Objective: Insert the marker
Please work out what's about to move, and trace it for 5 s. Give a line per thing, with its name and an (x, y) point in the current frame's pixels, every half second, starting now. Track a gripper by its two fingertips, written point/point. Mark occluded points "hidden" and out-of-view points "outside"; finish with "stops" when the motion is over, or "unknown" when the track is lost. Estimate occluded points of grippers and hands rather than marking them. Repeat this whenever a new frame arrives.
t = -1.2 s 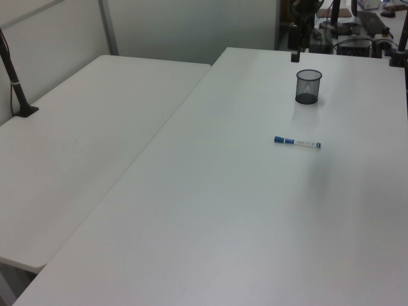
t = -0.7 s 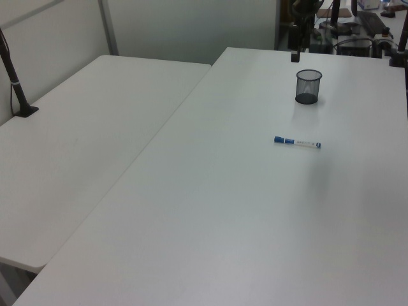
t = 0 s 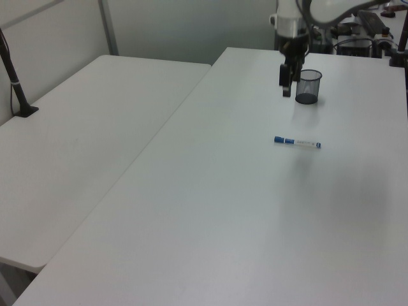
blue and white marker: (297, 142) (297, 142) (297, 142) (297, 141) (287, 105) (291, 71) (300, 56) (303, 65) (307, 81) stops
gripper: (296, 82)/(287, 96) (291, 115)/(283, 129) (288, 134)/(284, 143) (286, 138)/(285, 141) (274, 102)/(272, 105) (282, 62)/(279, 64) (294, 45)/(292, 47) (298, 61)/(295, 63) (293, 59)/(282, 67) (277, 69)/(266, 83) (297, 51)/(290, 66)

